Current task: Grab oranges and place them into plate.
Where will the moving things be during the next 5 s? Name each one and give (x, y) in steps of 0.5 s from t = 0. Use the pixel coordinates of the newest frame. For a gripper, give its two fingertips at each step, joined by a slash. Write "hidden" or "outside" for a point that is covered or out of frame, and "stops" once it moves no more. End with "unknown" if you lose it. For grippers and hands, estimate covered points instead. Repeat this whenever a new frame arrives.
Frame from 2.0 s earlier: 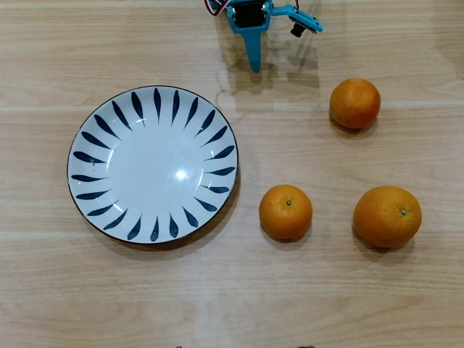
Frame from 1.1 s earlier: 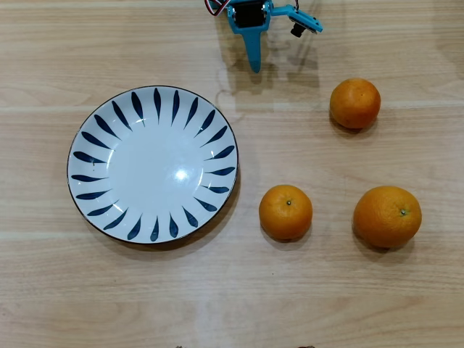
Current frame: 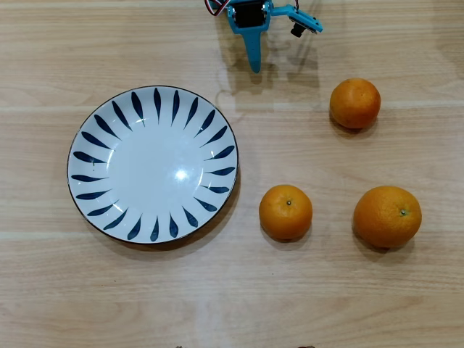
gripper: (256, 74)/(256, 74) (256, 72)/(256, 72) (269, 36)/(269, 36) (295, 9)/(295, 9) (345, 20)/(345, 20) (347, 29)/(342, 36) (350, 31)/(321, 80) (378, 48)/(332, 85) (389, 77)/(345, 112) (371, 87)/(321, 117) (377, 95)/(326, 126)

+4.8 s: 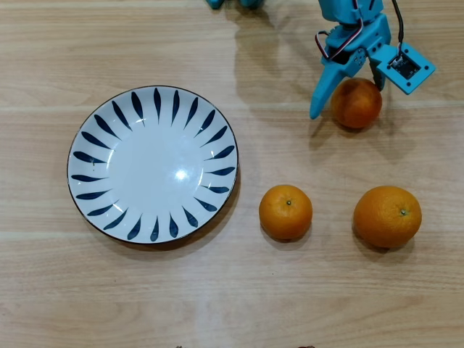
small dark orange: (357, 104) (356, 104) (358, 103) (360, 103) (361, 102) (361, 103) (361, 103) (326, 111) (290, 120) (192, 114) (145, 121)
gripper: (375, 94)/(326, 126) (386, 87)/(335, 118) (395, 93)/(352, 120) (397, 99)/(366, 118) (381, 97)/(350, 114) (375, 98)/(343, 112) (375, 98)/(344, 112) (382, 101)/(353, 116) (360, 115)/(327, 132) (183, 134)/(145, 127) (161, 128)/(126, 118)

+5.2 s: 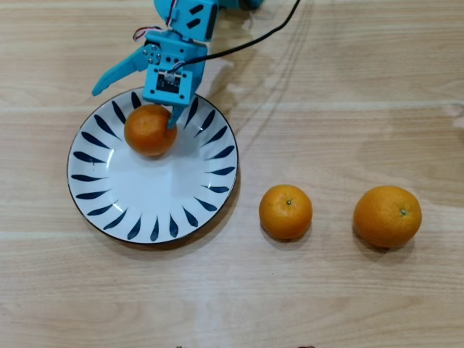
small bright orange: (286, 212) (286, 212) (286, 212) (286, 212) (286, 212) (286, 212) (286, 212) (283, 216) (273, 221) (263, 218) (231, 193)
gripper: (165, 127)/(112, 113) (246, 136)/(162, 138) (326, 137)/(300, 145) (354, 153)/(325, 166) (334, 165)/(312, 173) (326, 190)/(299, 198) (328, 190)/(288, 203) (324, 208)/(288, 220) (302, 223)/(265, 232) (301, 228)/(270, 235) (302, 227)/(274, 234)

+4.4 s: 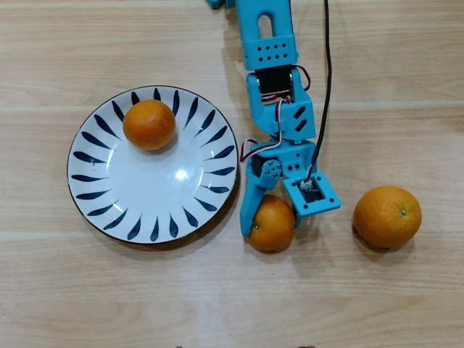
small bright orange: (270, 223) (237, 198) (204, 173) (180, 153) (186, 157) (193, 161) (199, 163) (202, 156) (206, 149) stops
gripper: (301, 228)/(270, 235) (301, 228)/(274, 234) (285, 193)/(256, 201) (197, 163)/(166, 165) (204, 157)/(168, 159) (294, 144)/(285, 147) (415, 113)/(397, 126) (450, 126)/(430, 142) (446, 130)/(426, 147) (441, 142)/(405, 166) (423, 186)/(388, 207)

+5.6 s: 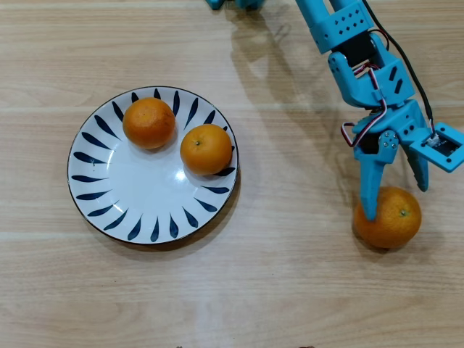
large orange: (387, 217) (388, 219) (390, 221) (354, 199) (209, 179) (117, 163) (133, 182) (124, 202) (130, 204) stops
gripper: (425, 197)/(387, 220) (420, 211)/(380, 231) (417, 215)/(384, 231) (382, 195)/(350, 211) (243, 179)/(205, 187) (144, 169)/(101, 168) (158, 183)/(112, 180) (175, 172)/(155, 171) (237, 99)/(235, 100) (246, 67)/(246, 67) (250, 70)/(250, 71)

